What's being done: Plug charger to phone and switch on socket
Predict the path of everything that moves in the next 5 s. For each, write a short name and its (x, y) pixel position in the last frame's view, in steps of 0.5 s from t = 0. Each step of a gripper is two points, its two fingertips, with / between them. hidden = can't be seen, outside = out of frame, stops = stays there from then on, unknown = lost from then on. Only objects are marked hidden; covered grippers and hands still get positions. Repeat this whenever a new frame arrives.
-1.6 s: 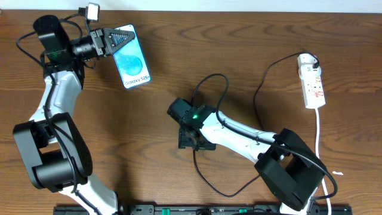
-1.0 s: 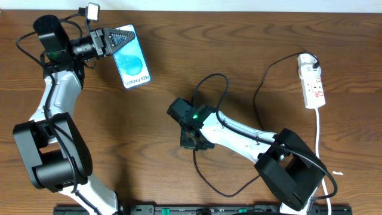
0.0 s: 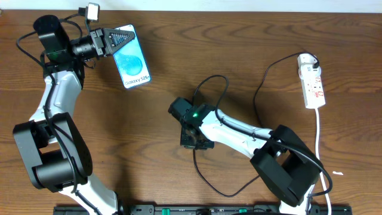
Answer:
blue Galaxy smartphone: (131, 57) (131, 57) (131, 57) (131, 57) (131, 57) (126, 53) (123, 42) (128, 39) (135, 39) (137, 40) (138, 42)
black charging cable: (249, 133) (249, 133) (249, 133) (249, 131) (242, 122) (234, 117) (228, 109) (226, 106) (225, 103) stops
robot's left gripper: (134, 35)/(134, 35) (134, 35)/(134, 35) (134, 35)/(134, 35) (134, 35)/(134, 35) (133, 35)/(133, 35) (127, 32)/(127, 32) (122, 18)/(122, 18) (125, 14)/(125, 14) (136, 16)/(136, 15) (137, 17)/(137, 17) (138, 18)/(138, 18)
robot's right gripper: (192, 143)/(197, 144) (193, 142)/(198, 143) (195, 142)/(196, 142) (194, 140)/(194, 140) (177, 120)/(177, 120) (162, 111)/(162, 111) (155, 98)/(155, 98) (152, 93)/(152, 93) (151, 90)/(151, 90) (150, 87)/(150, 87) (150, 86)/(150, 86)

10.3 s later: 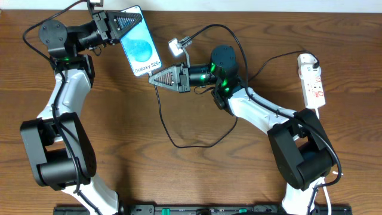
blue Galaxy smartphone: (140, 41) (142, 47) (141, 48) (123, 47) (124, 48) (126, 51) (130, 68) (135, 89) (140, 100) (141, 108) (142, 112)
black charging cable: (224, 102) (224, 103) (224, 104) (217, 103) (217, 103) (218, 104) (221, 111) (225, 119) (228, 123) (229, 126) (230, 128)
robot's left gripper: (141, 18)/(141, 18) (146, 24)/(146, 23) (146, 25)/(146, 25) (126, 24)/(126, 24) (126, 25)/(126, 24) (127, 27)/(127, 26) (131, 51)/(131, 50) (134, 74)/(134, 73) (139, 85)/(140, 85) (140, 94)/(140, 94) (141, 99)/(141, 99)
robot's right gripper: (150, 82)/(150, 82) (150, 80)/(151, 78) (151, 86)/(152, 77) (160, 80)/(166, 77) (176, 86)/(195, 86) (197, 73)/(224, 69) (200, 76)/(227, 71) stops

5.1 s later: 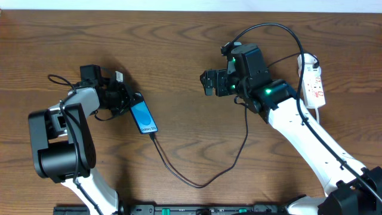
robot's left gripper: (141, 100)/(142, 99) (141, 100)/(142, 100) (140, 102)/(144, 98) (139, 103)/(148, 94) (137, 106)/(147, 95) (133, 108)/(147, 95) (130, 110)/(146, 96) (128, 111)/(144, 97) (125, 114)/(141, 99) (125, 114)/(141, 99) (121, 115)/(138, 100)

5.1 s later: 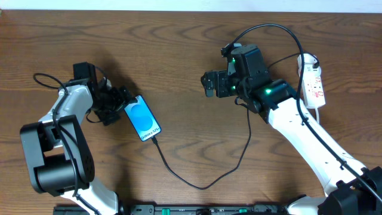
robot's left gripper: (119, 116)/(136, 101) (107, 108)/(129, 97) (115, 100)/(142, 101) (111, 97)/(139, 98) stops
robot's right gripper: (201, 79)/(229, 74) (201, 79)/(229, 74) (201, 79)/(229, 74) (202, 81)/(230, 76) (234, 73)/(262, 71) (303, 61)/(333, 66) (311, 68)/(339, 70) (306, 72)/(332, 74) (306, 69)/(332, 70) (304, 68)/(329, 69) (302, 70)/(326, 71)

